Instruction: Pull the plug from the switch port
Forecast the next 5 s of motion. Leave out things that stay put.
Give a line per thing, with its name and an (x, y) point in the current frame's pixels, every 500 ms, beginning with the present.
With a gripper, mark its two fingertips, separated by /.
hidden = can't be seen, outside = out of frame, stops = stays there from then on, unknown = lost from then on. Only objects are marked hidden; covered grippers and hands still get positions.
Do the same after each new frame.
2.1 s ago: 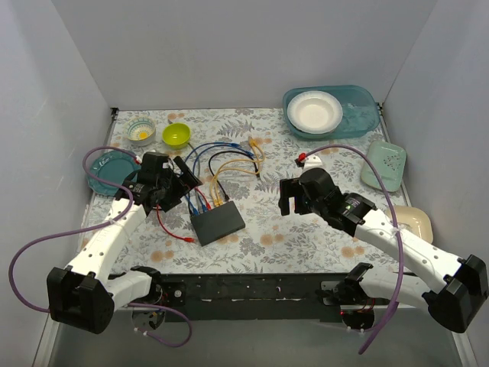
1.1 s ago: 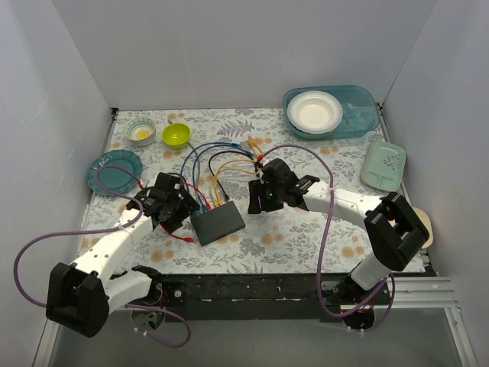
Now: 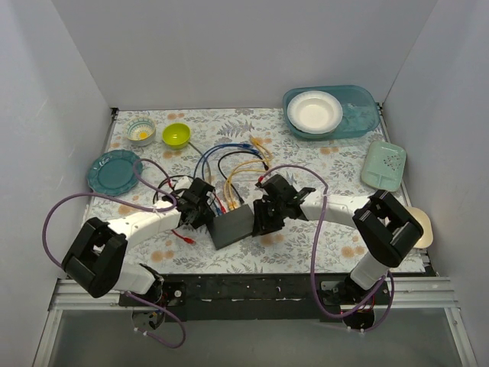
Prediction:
black network switch: (231, 226) (242, 210) (241, 208) (241, 208) (242, 209) (251, 207) (255, 204) (256, 196) (253, 197) (246, 199) (246, 199)
coiled black cable: (174, 193) (179, 234) (182, 253) (182, 253) (184, 254) (207, 265) (213, 265) (274, 265) (286, 259) stops
blue ethernet cable: (212, 165) (180, 194) (163, 212) (166, 213) (169, 216) (187, 231) (192, 233) (228, 260) (229, 266) stops
blue ethernet cable: (218, 164) (184, 190) (165, 206) (168, 208) (170, 211) (185, 225) (191, 227) (221, 257) (223, 264) stops
grey ethernet cable: (207, 170) (191, 189) (186, 193) (187, 193) (188, 195) (193, 201) (198, 210) (215, 236) (209, 243) (208, 250) (208, 250)
red ethernet cable: (187, 211) (201, 241) (210, 242) (211, 243) (212, 246) (232, 250) (241, 248) (285, 234) stops
yellow ethernet cable: (244, 167) (208, 169) (194, 171) (195, 172) (196, 175) (199, 184) (201, 188) (205, 215) (201, 220) (199, 227) (199, 227)
yellow ethernet cable: (248, 172) (214, 172) (202, 171) (202, 172) (203, 175) (205, 182) (206, 186) (206, 214) (201, 223) (200, 229) (200, 229)
short black cable: (238, 166) (200, 172) (183, 176) (183, 178) (184, 182) (188, 191) (190, 195) (200, 238) (199, 246) (199, 252) (199, 252)
robot's left gripper: (206, 222)/(213, 218) (231, 240)/(236, 237) (217, 203)/(231, 192) (208, 191)/(220, 184) (214, 197)/(222, 192) (228, 194)/(236, 190) (231, 193)/(239, 189) (225, 195)/(238, 186) (222, 210)/(231, 203) (213, 217)/(224, 208) (201, 193)/(219, 172)
robot's right gripper: (253, 233)/(260, 232) (255, 202)/(259, 203) (259, 188)/(265, 188) (256, 236)/(258, 235) (255, 233)/(257, 233) (263, 228)/(265, 229) (270, 223)/(273, 224) (276, 196)/(279, 197) (280, 216)/(284, 217) (270, 197)/(273, 198) (271, 200)/(285, 200)

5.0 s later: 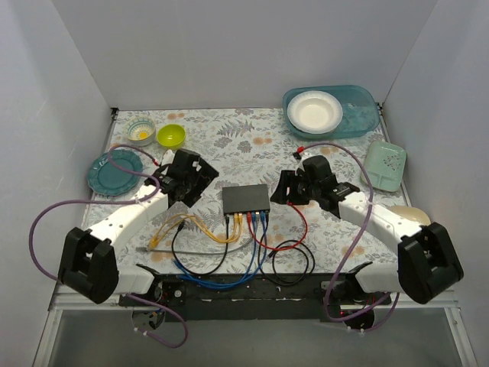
black network switch: (246, 199) (246, 199) (246, 199) (246, 199) (246, 199) (246, 199) (246, 198) (245, 197) (238, 191) (233, 193) (231, 194)
coiled black cable: (287, 259) (287, 259) (287, 259) (287, 259) (287, 259) (287, 259) (287, 259) (287, 259) (285, 250) (279, 249) (277, 249)
blue ethernet cable: (228, 268) (228, 268) (228, 268) (228, 268) (228, 268) (228, 268) (228, 268) (228, 268) (223, 265) (218, 266) (215, 267)
blue ethernet cable: (222, 265) (222, 265) (222, 265) (222, 265) (222, 265) (222, 265) (222, 265) (222, 265) (217, 261) (211, 262) (209, 263)
grey ethernet cable: (208, 250) (208, 250) (208, 250) (208, 250) (208, 250) (208, 250) (208, 250) (207, 249) (203, 249) (198, 251) (195, 252)
red ethernet cable: (281, 233) (281, 233) (281, 233) (281, 233) (281, 233) (281, 233) (281, 233) (280, 232) (272, 225) (267, 228) (264, 229)
yellow ethernet cable: (199, 227) (199, 227) (199, 227) (199, 227) (199, 227) (199, 227) (199, 227) (198, 226) (191, 225) (186, 225) (184, 225)
yellow ethernet cable: (200, 229) (200, 229) (200, 229) (200, 229) (200, 229) (200, 229) (200, 229) (199, 229) (193, 227) (188, 227) (186, 227)
short black cable: (199, 252) (199, 252) (199, 252) (199, 252) (199, 252) (199, 252) (199, 252) (199, 251) (196, 249) (190, 251) (187, 252)
robot's left gripper: (199, 196)/(217, 175) (234, 190)/(247, 175) (253, 198)/(259, 192) (245, 198)/(250, 193) (243, 197)/(247, 193) (243, 197)/(247, 193) (243, 197)/(246, 193) (242, 199)/(245, 195) (236, 204)/(239, 200) (230, 180)/(235, 173) (227, 191)/(232, 186)
robot's right gripper: (271, 198)/(285, 199) (274, 222)/(287, 223) (266, 215)/(274, 218) (263, 211)/(268, 214) (267, 210)/(270, 213) (266, 211)/(268, 213) (267, 209)/(268, 213) (267, 209)/(267, 210) (259, 204)/(260, 205) (251, 210)/(252, 210) (251, 209)/(254, 211)

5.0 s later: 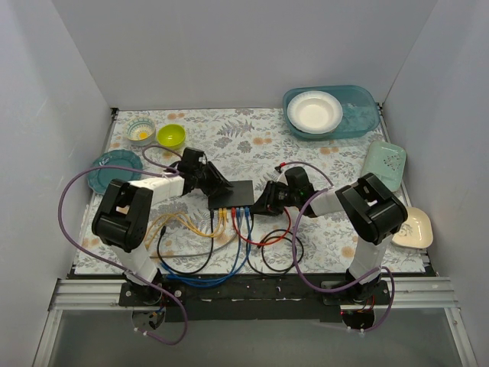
coiled black cable: (277, 249) (276, 250) (276, 252) (275, 252) (289, 257) (301, 263) stops
robot's left gripper: (227, 192)/(232, 187) (222, 202)/(226, 196) (219, 204)/(226, 196) (222, 204)/(229, 196) (223, 204)/(230, 195) (223, 189)/(230, 180) (230, 194)/(236, 187) (232, 197)/(236, 190) stops
robot's right gripper: (251, 209)/(254, 211) (257, 214)/(259, 215) (259, 213)/(266, 214) (248, 211)/(253, 211) (269, 217)/(270, 217) (272, 218)/(285, 216) (248, 219)/(256, 220) (245, 209)/(249, 213) (246, 205)/(249, 208) stops

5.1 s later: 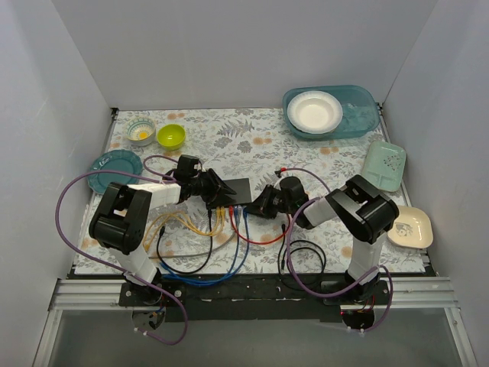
grey ethernet cable: (194, 252) (194, 252) (194, 252) (194, 252) (194, 252) (194, 252) (194, 252) (200, 257) (209, 258) (212, 256) (212, 256)
robot's right gripper: (245, 209)/(246, 210) (266, 218)/(267, 218) (253, 203)/(261, 205) (236, 212)/(241, 214) (237, 206)/(242, 210) (239, 204)/(242, 208) (240, 207)/(240, 207) (242, 222)/(242, 222) (265, 221)/(268, 222) (240, 205)/(246, 206) (233, 208)/(238, 210)

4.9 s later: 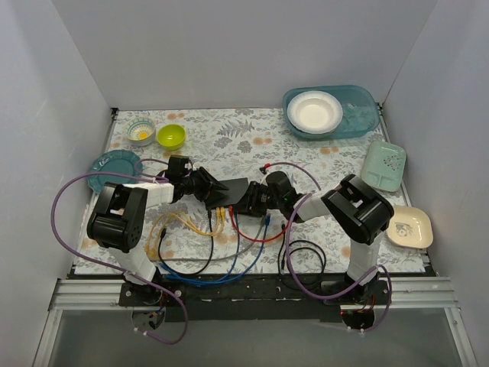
blue ethernet cable: (208, 263) (208, 263) (207, 262) (207, 264) (209, 268) (214, 271) (218, 271) stops
robot's right gripper: (233, 208)/(238, 211) (233, 205)/(236, 207) (234, 204)/(235, 206) (234, 206)/(234, 206) (237, 218)/(237, 218) (244, 220)/(244, 220) (256, 214)/(263, 215) (232, 211)/(239, 212) (229, 209)/(234, 212) (230, 206)/(233, 209) (231, 208)/(231, 208)

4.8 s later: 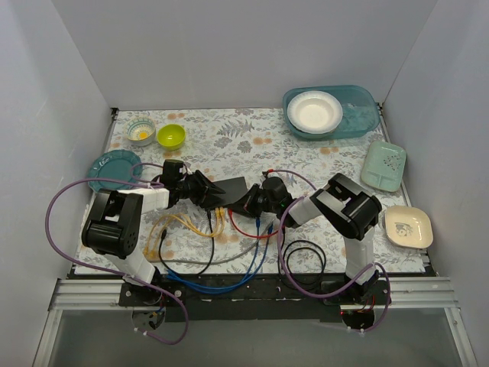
red ethernet cable: (261, 224) (264, 226) (264, 228) (263, 228) (263, 228) (267, 228) (280, 229) (280, 236) (270, 240) stops
robot's left gripper: (220, 199)/(225, 192) (222, 199)/(226, 192) (223, 201)/(227, 193) (228, 213)/(235, 207) (228, 211)/(235, 205) (221, 213)/(229, 208) (213, 208)/(220, 202) (214, 200)/(221, 192) stops
robot's right gripper: (231, 207)/(231, 207) (234, 214)/(234, 214) (234, 217)/(234, 217) (232, 217)/(232, 217) (233, 217)/(233, 217) (234, 220)/(234, 220) (257, 218)/(257, 218) (237, 210)/(244, 210) (236, 218)/(244, 218) (244, 211)/(252, 210) (224, 225)/(230, 225)

